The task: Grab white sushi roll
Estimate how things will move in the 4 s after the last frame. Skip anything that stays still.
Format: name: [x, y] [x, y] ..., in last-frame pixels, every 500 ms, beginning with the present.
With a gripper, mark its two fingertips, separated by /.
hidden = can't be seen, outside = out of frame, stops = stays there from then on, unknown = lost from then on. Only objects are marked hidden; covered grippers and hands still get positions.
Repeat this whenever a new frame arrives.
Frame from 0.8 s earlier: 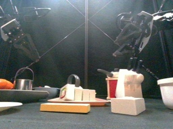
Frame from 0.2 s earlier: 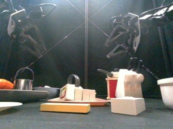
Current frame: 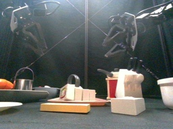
left gripper: [46, 48]/[42, 55] [51, 43]/[48, 47] [51, 40]/[49, 42] [47, 42]/[45, 44] [45, 44]/[43, 47] [44, 46]/[42, 48] [44, 47]/[41, 49] [43, 48]/[41, 50] [43, 48]/[40, 51]
right gripper: [103, 45]/[105, 56] [101, 52]/[105, 61] [97, 56]/[101, 65] [93, 57]/[98, 65] [92, 62]/[97, 66] [87, 74]/[90, 75] [82, 87]/[87, 91] [81, 91]/[85, 97] [82, 92]/[85, 96]

